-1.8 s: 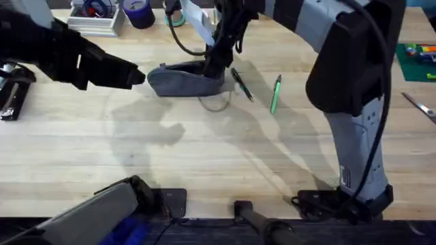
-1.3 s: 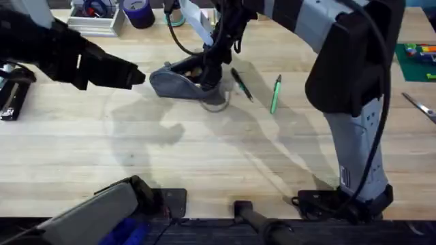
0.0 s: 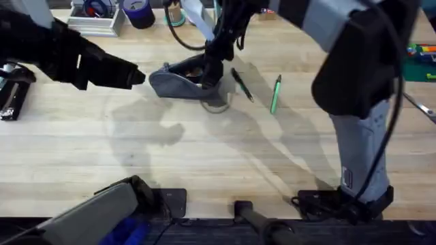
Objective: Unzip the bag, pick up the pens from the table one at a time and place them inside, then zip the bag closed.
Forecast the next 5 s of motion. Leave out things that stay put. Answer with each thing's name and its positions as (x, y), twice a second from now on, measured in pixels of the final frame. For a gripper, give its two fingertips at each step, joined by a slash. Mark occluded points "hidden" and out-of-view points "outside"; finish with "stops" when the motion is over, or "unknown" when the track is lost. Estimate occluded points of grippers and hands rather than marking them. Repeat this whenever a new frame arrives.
robot's right gripper: (202, 85)/(205, 64) (210, 56)/(216, 29) (220, 40)/(231, 8) (251, 21)/outside (281, 44)/(308, 33) (291, 42)/(327, 41) (289, 46)/(327, 57) (281, 68)/(313, 80) (270, 81)/(298, 92) (267, 89)/(293, 98) (264, 92)/(289, 99)

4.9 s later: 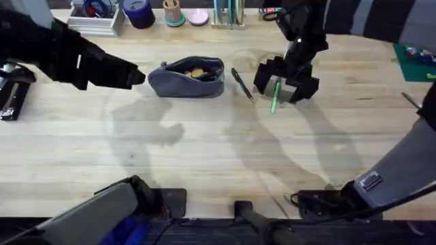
light green pen: (276, 94) (275, 93) (275, 93) (278, 82) (283, 52) (284, 29) (268, 19) (239, 20) (213, 25) (195, 36) (191, 50)
robot's right gripper: (264, 91)/(289, 99) (273, 94)/(279, 96) (274, 94)/(275, 94) (278, 84)/(278, 84) (283, 49)/(283, 49) (285, 26)/(285, 26) (264, 11)/(264, 11) (235, 20)/(235, 19) (216, 29)/(216, 28) (199, 40)/(199, 40) (195, 52)/(195, 52)

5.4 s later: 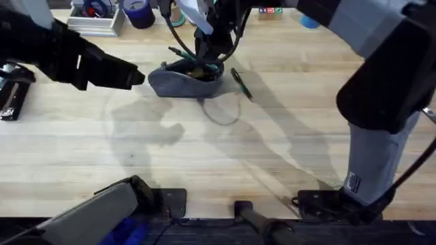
light green pen: (193, 59) (193, 74) (191, 75) stops
robot's right gripper: (196, 60)/(196, 60) (198, 75)/(198, 75) (200, 88)/(196, 63) (199, 88)/(197, 63) (191, 69)/(199, 45) (197, 48)/(212, 21) (222, 24)/(247, 2) (231, 43)/(255, 26) (240, 54)/(263, 40) (239, 69)/(263, 58) (235, 75)/(261, 64)

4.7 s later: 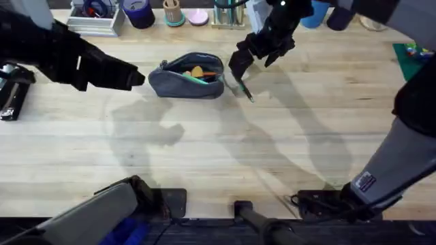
black and dark green pen: (242, 84) (242, 84) (242, 84) (242, 84) (243, 84) (246, 80) (249, 71) (248, 49) (244, 42) (228, 42) (210, 43)
robot's right gripper: (239, 74)/(264, 64) (234, 81)/(259, 70) (236, 88)/(258, 79) (240, 85)/(257, 79) (245, 85)/(247, 84) (246, 84)/(246, 84) (248, 76)/(249, 76) (249, 51)/(249, 51) (246, 44)/(246, 44) (232, 43)/(232, 43) (215, 44)/(215, 44)

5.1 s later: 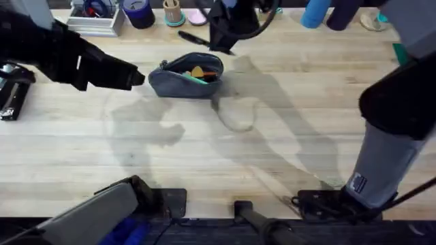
black and dark green pen: (206, 44) (197, 59) (196, 65) (193, 70) (192, 71) (192, 71) (192, 71) (196, 74) stops
robot's right gripper: (210, 46)/(210, 46) (200, 60)/(200, 60) (197, 67)/(197, 67) (197, 74)/(197, 74) (198, 79)/(196, 69) (199, 86)/(195, 62) (198, 86)/(197, 63) (203, 55)/(210, 28) (224, 53)/(240, 33) (237, 47)/(259, 28) (238, 47)/(261, 29)

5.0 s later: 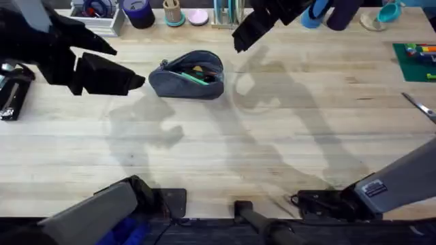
robot's left gripper: (117, 52)/(142, 75) (122, 53)/(135, 73) (134, 63)/(140, 84) (143, 67)/(147, 88) stops
robot's right gripper: (238, 47)/(261, 29) (236, 43)/(260, 26) (220, 19)/(250, 12) (223, 20)/(257, 18) (208, 19)/(244, 17) (179, 24)/(214, 20) (161, 36)/(195, 29) (150, 36)/(183, 28) (144, 41)/(176, 33) (141, 43)/(173, 34) (145, 57)/(175, 47)

